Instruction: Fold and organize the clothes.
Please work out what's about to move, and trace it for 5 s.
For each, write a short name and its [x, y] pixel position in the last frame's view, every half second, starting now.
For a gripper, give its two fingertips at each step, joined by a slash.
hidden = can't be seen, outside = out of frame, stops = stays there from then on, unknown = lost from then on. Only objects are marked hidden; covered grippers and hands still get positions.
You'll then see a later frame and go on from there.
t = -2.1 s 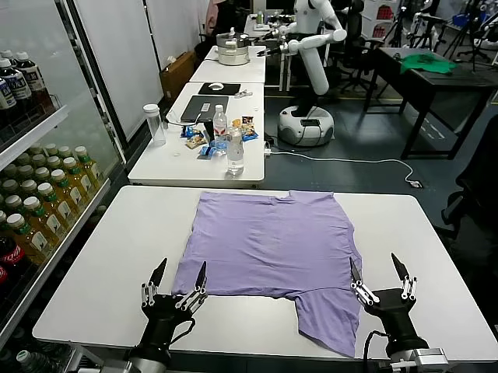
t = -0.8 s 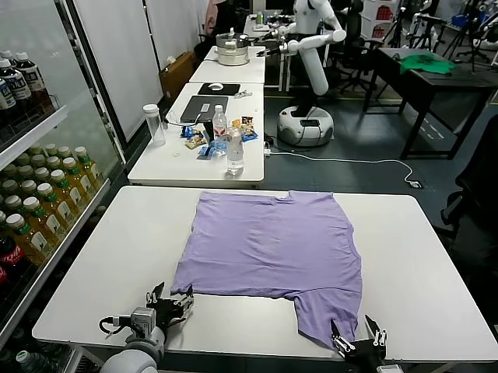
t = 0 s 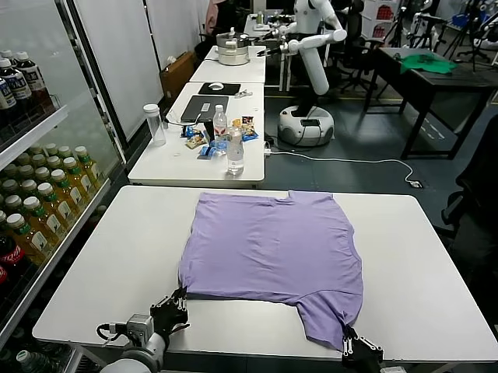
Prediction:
purple T-shirt: [277, 256] [278, 249] [278, 237] [277, 236] [277, 235] [276, 234] [277, 234] [277, 235] [279, 241] [279, 260] [278, 273]
left gripper: [183, 288]/[186, 288] [185, 268]/[188, 269] [190, 253]/[193, 254] [189, 250]/[199, 252] [188, 248]/[205, 250] [188, 245]/[212, 249] [193, 251]/[208, 253] [199, 257]/[204, 257] [196, 263]/[199, 263] [189, 279]/[192, 279] [182, 281]/[191, 283]
right gripper: [345, 326]/[349, 325] [354, 299]/[358, 299] [365, 266]/[370, 265] [356, 259]/[366, 257] [347, 252]/[363, 249] [338, 246]/[360, 241] [343, 253]/[358, 250] [348, 261]/[356, 260] [357, 271]/[361, 271] [362, 291]/[366, 291] [362, 298]/[375, 296]

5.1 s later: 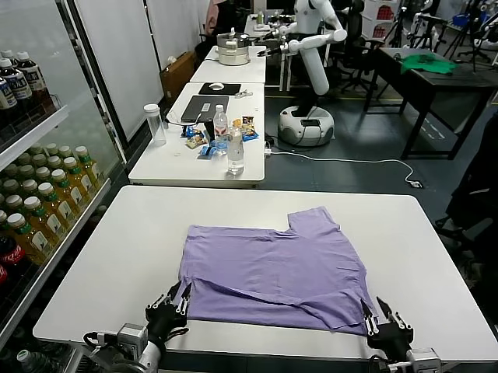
left gripper: [181, 281]/[191, 283] [174, 253]/[203, 256] [180, 242]/[205, 245] [185, 231]/[207, 233] [188, 227]/[204, 230] [191, 229]/[199, 231] [195, 229]/[198, 230] [198, 241]/[201, 242] [199, 256]/[202, 256] [192, 255]/[207, 258] [181, 258]/[210, 262]
right gripper: [361, 299]/[377, 297] [349, 259]/[384, 256] [334, 240]/[362, 238] [320, 221]/[340, 220] [315, 217]/[330, 215] [319, 220]/[326, 218] [331, 216]/[334, 214] [344, 221]/[347, 219] [350, 242]/[353, 241] [345, 253]/[361, 251] [340, 261]/[369, 259]

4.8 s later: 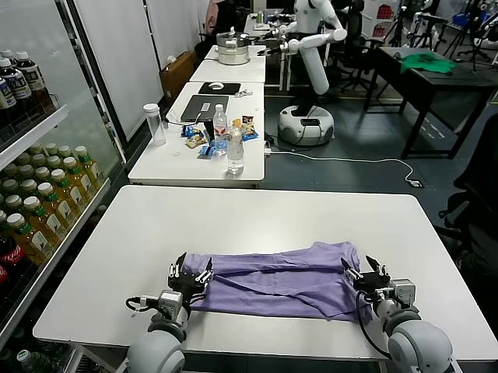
purple T-shirt: [276, 284] [274, 285] [263, 284] [244, 281] [225, 277] [227, 277] [235, 278] stops
left gripper: [186, 253]/[211, 257] [180, 265]/[206, 267] [179, 266]/[196, 267] [174, 252]/[186, 253] [169, 238]/[175, 239] [203, 236]/[206, 237] [243, 243]/[248, 244] [249, 247]/[264, 248] [217, 253]/[239, 254] [191, 260]/[217, 262] [192, 270]/[207, 272]

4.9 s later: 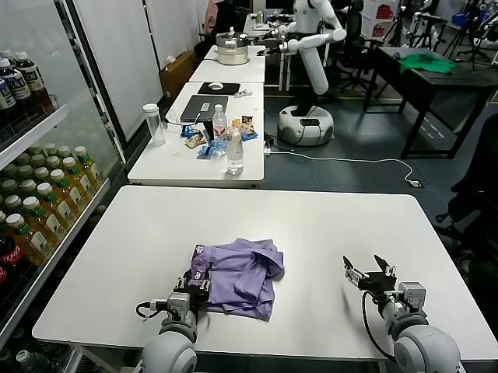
purple T-shirt: [235, 278] [232, 277] [189, 260] [164, 251] [188, 255] [234, 263] [243, 265] [243, 265] [255, 263] [274, 260] [294, 257]
left gripper: [191, 269]/[209, 271] [195, 274]/[198, 275] [154, 244]/[157, 246] [148, 222]/[151, 224] [206, 233]/[210, 236] [263, 242]/[278, 248] [225, 241]/[255, 246] [173, 243]/[208, 245] [153, 245]/[188, 245] stops
right gripper: [343, 256]/[374, 255] [344, 256]/[376, 256] [343, 256]/[375, 255] [343, 256]/[375, 255] [345, 254]/[378, 253] [344, 249]/[377, 248] [318, 248]/[349, 246] [291, 256]/[316, 254] [294, 254]/[314, 253] [315, 244]/[330, 243] [337, 234]/[347, 233]

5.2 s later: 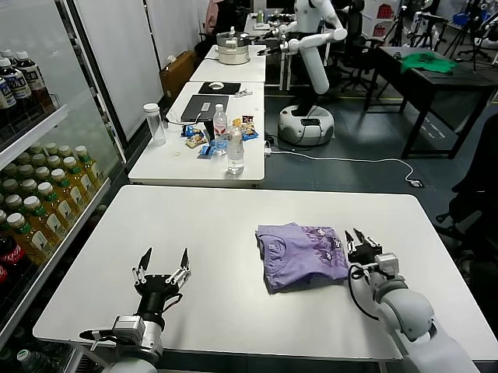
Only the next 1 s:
left gripper: [151, 247]/[186, 248] [161, 247]/[196, 249] [170, 246]/[206, 250]
right gripper: [345, 230]/[354, 228] [356, 237]/[378, 234] [367, 244]/[401, 240]

